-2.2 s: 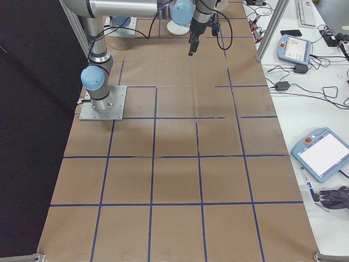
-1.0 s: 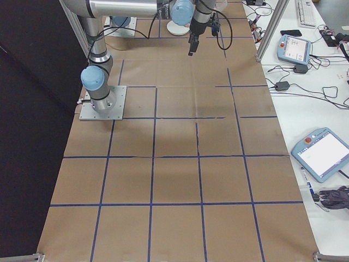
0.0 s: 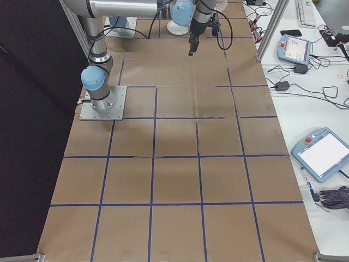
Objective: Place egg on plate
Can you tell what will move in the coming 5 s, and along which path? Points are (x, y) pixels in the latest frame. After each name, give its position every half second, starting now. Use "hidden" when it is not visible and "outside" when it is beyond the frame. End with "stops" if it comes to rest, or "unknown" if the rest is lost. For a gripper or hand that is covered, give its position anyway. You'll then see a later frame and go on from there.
brown egg: hidden hidden (182, 27) (179, 27) (177, 26) (175, 25) stops

